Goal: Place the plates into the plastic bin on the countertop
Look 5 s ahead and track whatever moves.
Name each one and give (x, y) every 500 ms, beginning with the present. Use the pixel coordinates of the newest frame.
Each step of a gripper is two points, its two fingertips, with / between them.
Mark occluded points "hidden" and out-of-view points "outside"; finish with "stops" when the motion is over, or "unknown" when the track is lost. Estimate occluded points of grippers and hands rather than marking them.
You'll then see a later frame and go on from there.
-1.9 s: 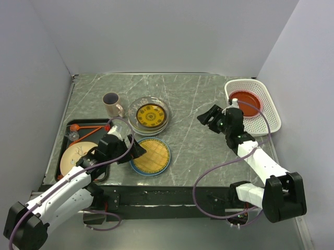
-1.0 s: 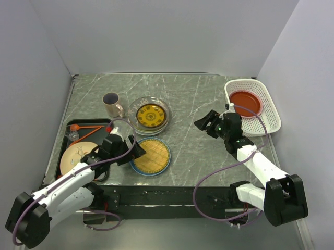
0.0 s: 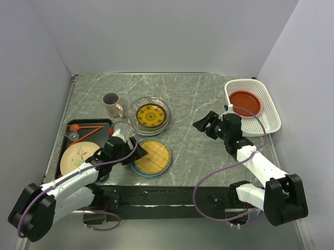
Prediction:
woven bamboo plate: (152, 157) (158, 158) (158, 157) (157, 155) (156, 153) (155, 152) (158, 150) (161, 149) stops
robot's left gripper: (135, 158)/(147, 152) (140, 158)/(141, 158) (140, 156)/(140, 156) (140, 153)/(140, 153) (139, 149)/(139, 149) (140, 150)/(140, 150) (139, 147)/(139, 147) (144, 144)/(144, 144) (144, 144)/(144, 144) (142, 144)/(142, 144) (138, 147)/(146, 143)
robot's right gripper: (194, 124)/(202, 129) (192, 125)/(200, 130) (191, 127)/(199, 132) (186, 132)/(194, 135) (184, 136)/(191, 139) (183, 139)/(188, 142) (182, 142)/(186, 146) (177, 146)/(181, 149) (172, 149)/(175, 151) stops

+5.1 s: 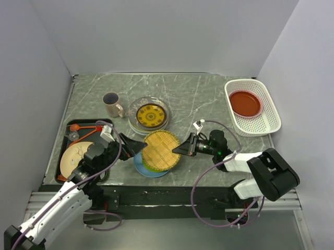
woven bamboo plate: (161, 151) (162, 150) (166, 146) (182, 138) (196, 127) (204, 119) (214, 112) (227, 105) (242, 102) (249, 102) (249, 106)
robot's left gripper: (138, 147)/(146, 143) (137, 148)/(146, 144) (138, 148)/(148, 143) (142, 145)/(152, 142) (140, 145)/(150, 142) (138, 148)/(147, 144) (139, 147)/(149, 144) (144, 147)/(154, 143) stops
robot's right gripper: (172, 150)/(173, 150) (173, 150)/(173, 150) (177, 148)/(177, 148) (195, 142)/(195, 142) (205, 131)/(206, 131) (214, 124)/(214, 124) (221, 118)/(221, 118) (235, 112)/(235, 112) (247, 110)/(247, 110) (252, 111)/(252, 111) (252, 115)/(252, 116)

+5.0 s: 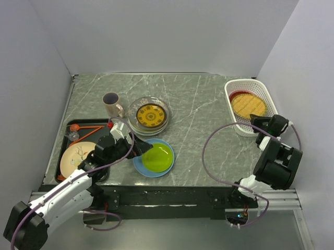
robot's left gripper: (142, 149)/(152, 145) (142, 152)/(153, 148) (143, 151)/(153, 147) (143, 150)/(153, 146) (142, 150)/(152, 147) (142, 149)/(152, 146) (140, 153)/(151, 149) (138, 156)/(150, 152) (136, 156)/(148, 151) (137, 158)/(149, 153) (143, 159)/(151, 156)
robot's right gripper: (252, 115)/(252, 116) (254, 111)/(254, 112) (252, 112)/(252, 113) (251, 107)/(251, 112) (248, 109)/(249, 120) (254, 100)/(258, 114) (229, 99)/(237, 111) (205, 116)/(215, 125) (184, 126)/(194, 132) (180, 135)/(191, 141) (184, 140)/(194, 146)

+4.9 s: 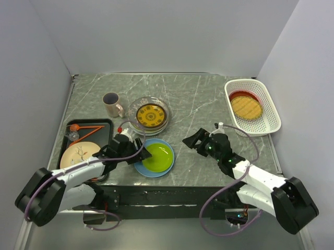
green plate: (158, 157) (167, 157) (167, 155) (164, 152) (165, 151) (173, 151) (178, 149) (177, 148) (177, 148) (179, 148) (180, 151)
blue plate: (153, 158) (163, 158) stops
robot's left gripper: (142, 158)/(151, 155) (155, 156)/(155, 156) (153, 154)/(153, 154) (151, 150)/(151, 150) (151, 149)/(151, 149) (159, 148)/(159, 148) (165, 145)/(165, 145) (163, 146)/(163, 146) (158, 145)/(167, 143) stops
robot's right gripper: (183, 140)/(193, 146) (187, 142)/(197, 147) (188, 147)/(198, 152) (184, 148)/(193, 153) (181, 146)/(189, 151) (182, 147)/(189, 151) (184, 150)/(188, 152) (184, 150)/(184, 150) (184, 150)/(184, 151) (186, 150)/(186, 150) (186, 154)/(187, 154)

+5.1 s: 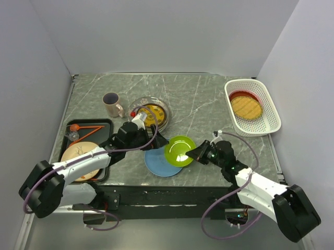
green plate: (181, 151) (183, 138) (192, 128) (206, 120) (215, 115) (223, 110) (231, 106) (240, 103) (246, 102) (249, 103) (251, 105)
robot's left gripper: (156, 144)/(168, 142) (150, 144)/(163, 142) (147, 145)/(161, 143) (147, 148)/(161, 146) (148, 149)/(161, 147) (147, 150)/(160, 148) stops
robot's right gripper: (187, 153)/(187, 153) (190, 140)/(190, 140) (198, 131)/(199, 132) (212, 123)/(212, 124) (218, 121)/(218, 122) (228, 113)/(229, 114) (233, 112)/(233, 112) (244, 108)/(244, 109) (247, 109)/(247, 110) (253, 107)/(253, 108) (252, 111)/(253, 112)

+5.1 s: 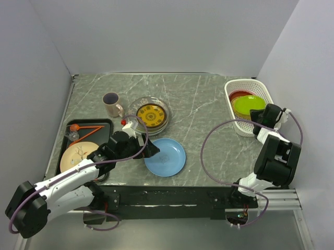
blue plate: (165, 157) (165, 157) (165, 157) (165, 157) (165, 157) (165, 157) (167, 158) (169, 158) (170, 155) (170, 153) (171, 153)
robot's left gripper: (146, 151)/(159, 149) (147, 150)/(160, 149) (146, 150)/(158, 149) (144, 151)/(156, 149) (140, 153)/(154, 150) (140, 157)/(154, 155) (144, 159)/(153, 157) (151, 158)/(151, 158) (151, 155)/(151, 155) stops
robot's right gripper: (252, 111)/(252, 112) (250, 111)/(251, 115) (247, 105)/(251, 119) (252, 102)/(257, 117) (246, 101)/(252, 115) (218, 103)/(227, 114) (210, 109)/(220, 119) (209, 110)/(218, 119) (208, 112)/(217, 121) (201, 125)/(210, 132) (188, 139)/(197, 144)

